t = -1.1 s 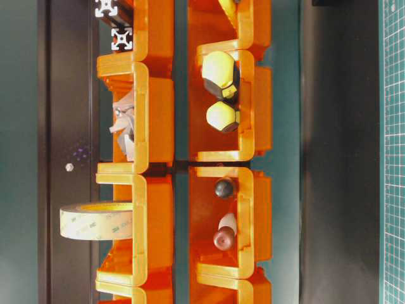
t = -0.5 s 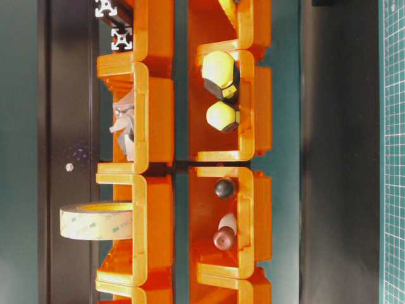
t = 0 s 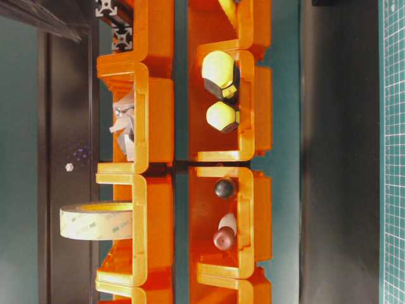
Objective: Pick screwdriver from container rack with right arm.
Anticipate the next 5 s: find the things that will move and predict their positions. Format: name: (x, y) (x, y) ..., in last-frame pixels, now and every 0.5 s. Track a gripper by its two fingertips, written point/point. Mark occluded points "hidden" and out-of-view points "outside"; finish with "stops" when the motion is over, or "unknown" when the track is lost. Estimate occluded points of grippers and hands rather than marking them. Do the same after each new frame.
large yellow and black screwdriver: (221, 77) (221, 77) (221, 77) (221, 77) (222, 78) (218, 74) (208, 64) (170, 36) (192, 47) (233, 71) (319, 117)
black two-finger gripper: (80, 41)/(149, 0) (88, 34)/(161, 0) (141, 39)/(218, 16) (171, 70)/(245, 54) (196, 86)/(251, 75) (202, 80)/(239, 75) (187, 60)/(222, 61) (131, 17)/(166, 13) (136, 10)/(180, 0) (163, 15)/(219, 0) (266, 97)/(336, 73)

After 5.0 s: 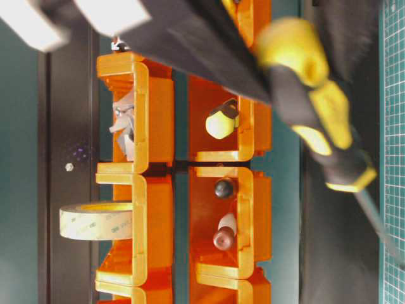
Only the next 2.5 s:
large yellow and black screwdriver: (324, 120) (357, 152) (368, 155) hidden hidden hidden
black two-finger gripper: (273, 105)/(345, 79) (322, 139)/(372, 114) (349, 140)/(390, 118) (369, 130)/(397, 120) (390, 120)/(404, 121) (401, 102)/(404, 91)

